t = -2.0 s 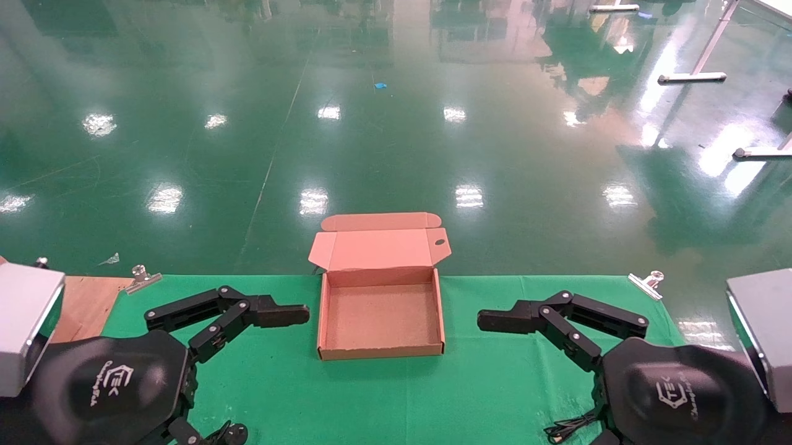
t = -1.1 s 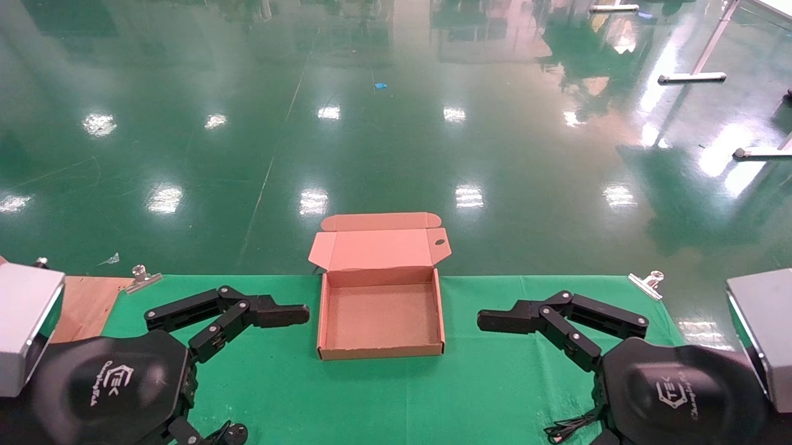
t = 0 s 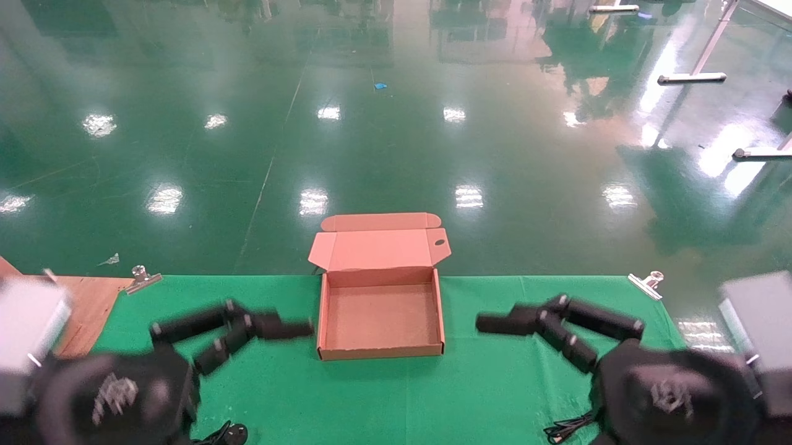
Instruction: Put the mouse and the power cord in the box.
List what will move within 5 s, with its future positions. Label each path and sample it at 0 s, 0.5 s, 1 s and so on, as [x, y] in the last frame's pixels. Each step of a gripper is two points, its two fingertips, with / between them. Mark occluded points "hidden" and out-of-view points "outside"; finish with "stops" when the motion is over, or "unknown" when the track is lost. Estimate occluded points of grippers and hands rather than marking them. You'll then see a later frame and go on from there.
black power cord: [208, 440] [208, 440] [208, 440] [208, 440] [208, 440] [208, 440] [209, 442] [210, 444] [211, 431] [214, 398] [270, 319]
black wired mouse: [589, 436] [589, 436] [589, 436] [589, 436] [589, 436] [589, 436] [589, 436] [589, 436] [589, 423] [589, 391] [507, 323]
robot's left gripper: outside/[299, 358] outside/[255, 412] outside/[195, 425] outside/[186, 424] outside/[194, 428] outside/[191, 433] outside/[183, 443] outside outside [200, 417]/[204, 403] [261, 323]/[266, 311]
robot's right gripper: outside/[481, 384] outside outside/[559, 418] outside/[557, 403] outside/[549, 414] outside/[551, 414] outside/[557, 420] outside/[562, 432] [567, 430]/[562, 422] [541, 368]/[537, 361] [470, 288]/[467, 281]

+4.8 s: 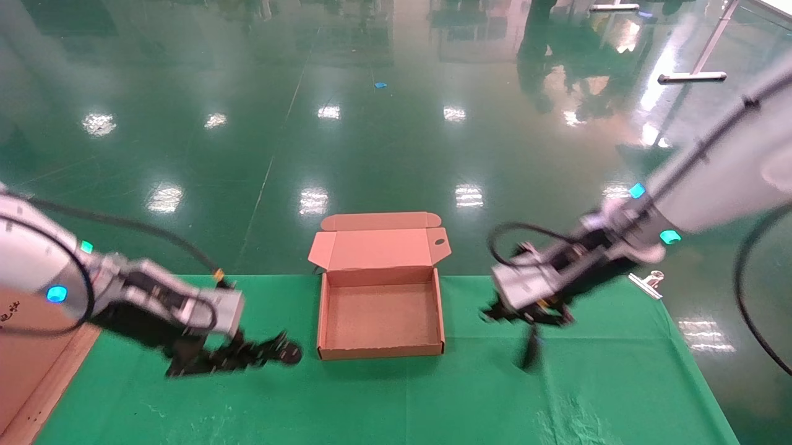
black power cord: [243, 355] [311, 266] [342, 259] [372, 221] [375, 232] [372, 260] [368, 288] [372, 302] stops
black wired mouse: [530, 342] [473, 295] [450, 286] [468, 300] [480, 311] [488, 319] [496, 328] [469, 317] [426, 309] [380, 295] [384, 329]
robot's left gripper: [236, 363]/[240, 350] [290, 279]/[295, 267] [320, 267]/[326, 256] [361, 221]/[364, 211] [372, 244]/[373, 234] [366, 286]/[369, 277] [363, 292]/[365, 282] [367, 292]/[371, 272] [312, 287]/[316, 249] [242, 288]/[237, 239] [228, 291]/[221, 242]
robot's right gripper: [501, 322]/[498, 315] [438, 262]/[434, 255] [433, 264]/[430, 257] [452, 271]/[449, 264] [481, 284]/[478, 277] [489, 293]/[486, 286] [478, 298]/[475, 291] [453, 292]/[449, 284] [396, 279]/[392, 272] [341, 268]/[338, 261] [363, 299]/[360, 293]

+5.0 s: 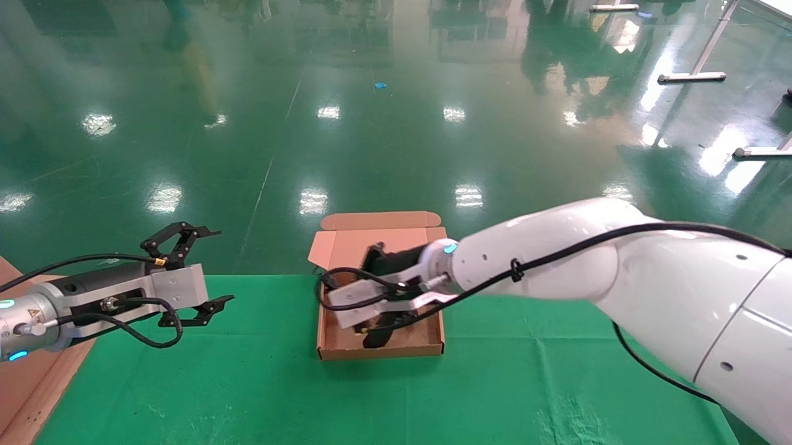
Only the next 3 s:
robot's left gripper: [228, 291]/[221, 242] [228, 291]/[220, 242] [229, 291]/[221, 242] [249, 301]/[239, 250] [286, 320]/[271, 264] [310, 344]/[294, 278] [310, 394]/[302, 304]
robot's right gripper: [363, 299]/[360, 293] [381, 321]/[378, 315] [383, 323]/[377, 309] [379, 359]/[370, 324] [364, 404]/[368, 347] [374, 413]/[387, 344] [430, 430]/[440, 340]

